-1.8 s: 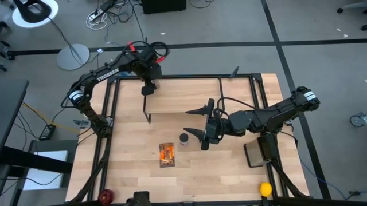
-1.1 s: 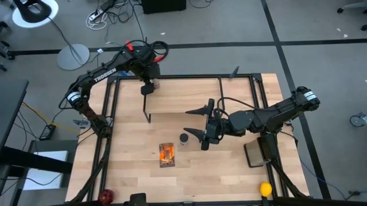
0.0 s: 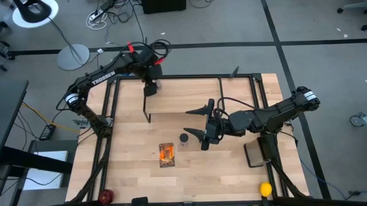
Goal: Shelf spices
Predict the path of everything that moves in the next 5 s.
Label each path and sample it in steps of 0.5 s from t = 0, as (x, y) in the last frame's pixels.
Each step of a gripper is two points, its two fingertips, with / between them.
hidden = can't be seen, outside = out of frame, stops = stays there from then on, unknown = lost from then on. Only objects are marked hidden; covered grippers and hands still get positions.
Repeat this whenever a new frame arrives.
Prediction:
robot's left gripper: (157, 80)/(158, 88) (158, 80)/(159, 86) (157, 81)/(157, 87) (157, 80)/(156, 87) (159, 79)/(158, 86) (156, 82)/(155, 89) (156, 82)/(155, 89) (157, 82)/(156, 89) (161, 81)/(160, 88) (157, 94)/(156, 94) (153, 96)/(153, 96)

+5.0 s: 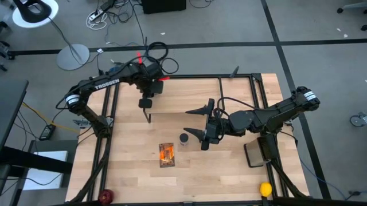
robot's left gripper: (153, 96)/(153, 96) (151, 91)/(151, 91) (151, 95)/(151, 95) (157, 94)/(157, 94) (156, 92)/(156, 92) (154, 91)/(154, 91) (157, 100)/(157, 100) (173, 106)/(173, 106) (176, 118)/(176, 119) (170, 128)/(170, 137) (164, 145)/(163, 154)

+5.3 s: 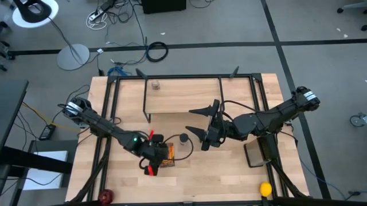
robot's left gripper: (165, 154)/(163, 163) (159, 155)/(156, 164) (164, 158)/(160, 165) (163, 156)/(158, 164) (160, 152)/(155, 158) (159, 147)/(155, 155) (164, 150)/(160, 156) (164, 157)/(159, 164) (163, 161)/(158, 169) (163, 160)/(160, 167) (163, 157)/(160, 164)

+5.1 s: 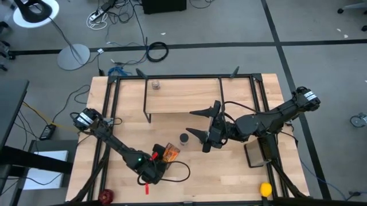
orange spice packet: (169, 156) (171, 151) (178, 145) (180, 144) (180, 144) (180, 143) (181, 144) (179, 143) (174, 138) (168, 122) (165, 107)
black-capped spice jar: (183, 139) (185, 138) (192, 132) stops
robot's left gripper: (163, 157)/(161, 163) (164, 158)/(164, 159) (172, 149)/(172, 149) (176, 142)/(176, 142) (175, 142)/(176, 147) (173, 139)/(175, 151) (170, 139)/(172, 150) (171, 145)/(171, 145) (163, 140)/(163, 141) (155, 121)/(155, 121) (153, 105)/(153, 105)
robot's right gripper: (186, 128)/(189, 113) (186, 128)/(189, 113) (186, 128)/(189, 113) (187, 130)/(190, 115) (187, 130)/(190, 115) (187, 130)/(190, 115) (187, 130)/(190, 114) (187, 130)/(190, 114) (187, 130)/(190, 114) (187, 131)/(190, 115) (184, 123)/(184, 118)

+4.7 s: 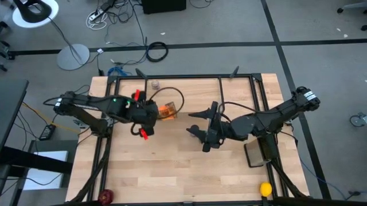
orange spice packet: (165, 112) (165, 104) (164, 101) (162, 98) (161, 93) (163, 89) (166, 85) (165, 84) (164, 86) stops
robot's left gripper: (153, 112)/(153, 112) (152, 104)/(152, 104) (152, 101)/(152, 101) (153, 97)/(153, 97) (159, 91)/(159, 91) (161, 87)/(161, 87) (161, 83)/(161, 83) (161, 83)/(161, 83) (158, 86)/(158, 86) (159, 84)/(159, 84) (160, 84)/(160, 85)
robot's right gripper: (186, 128)/(188, 115) (182, 115)/(182, 114) (173, 104)/(173, 104) (170, 98)/(170, 98) (170, 94)/(170, 94) (170, 94)/(170, 94) (168, 99)/(168, 98) (168, 98)/(168, 98) (173, 91)/(173, 91) stops

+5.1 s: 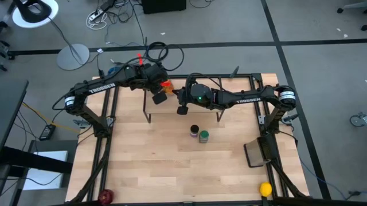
orange spice packet: (165, 88) (167, 93) (168, 93) (169, 93) (172, 95) (173, 95) (173, 95) (173, 95) stops
robot's left gripper: (159, 84)/(160, 85) (158, 84)/(161, 88) (161, 91)/(163, 95) (160, 95)/(161, 98) (167, 99)/(168, 101) (167, 92)/(167, 92) (162, 96)/(162, 96) (161, 97)/(161, 97) (163, 98)/(163, 98) (166, 101)/(166, 101) (166, 101)/(166, 101)
robot's right gripper: (173, 91)/(173, 90) (173, 91)/(173, 90) (172, 95)/(172, 95) (177, 103)/(177, 103) (177, 104)/(177, 104) (180, 100)/(180, 100) (180, 96)/(180, 96) (181, 100)/(181, 100) (181, 99)/(181, 99) (181, 95)/(181, 95) (184, 99)/(184, 99)

